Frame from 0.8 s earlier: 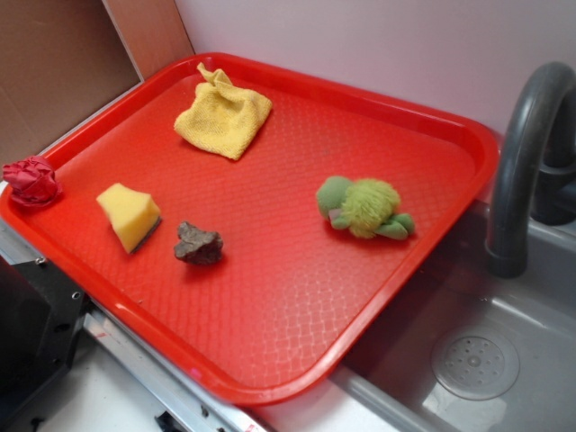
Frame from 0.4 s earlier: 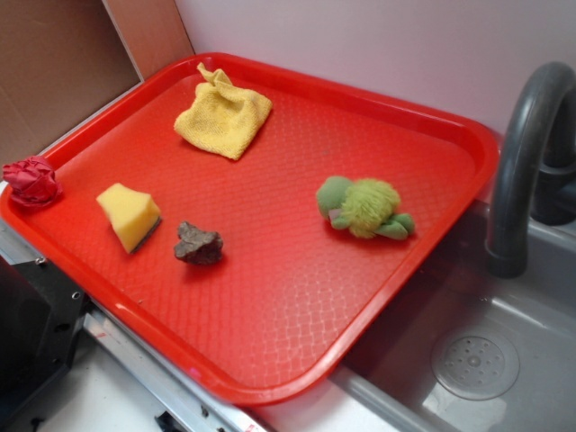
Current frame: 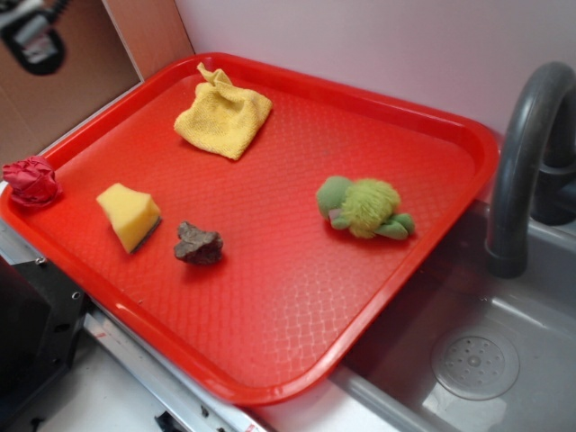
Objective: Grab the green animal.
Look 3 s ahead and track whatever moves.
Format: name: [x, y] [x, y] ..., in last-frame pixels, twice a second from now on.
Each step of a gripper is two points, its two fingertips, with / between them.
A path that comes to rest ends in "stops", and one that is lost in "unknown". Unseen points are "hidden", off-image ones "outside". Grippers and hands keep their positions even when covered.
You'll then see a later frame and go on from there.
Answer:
green plush turtle: [364, 209] [364, 209] [364, 209] [364, 209] [375, 204] [330, 142] [303, 105]
robot's right gripper: [24, 27]/[55, 57] [199, 41]/[194, 89] [328, 110]/[309, 167] [369, 162]/[347, 218] [384, 198]/[364, 246] [350, 187]/[343, 224] [254, 85]/[272, 105]

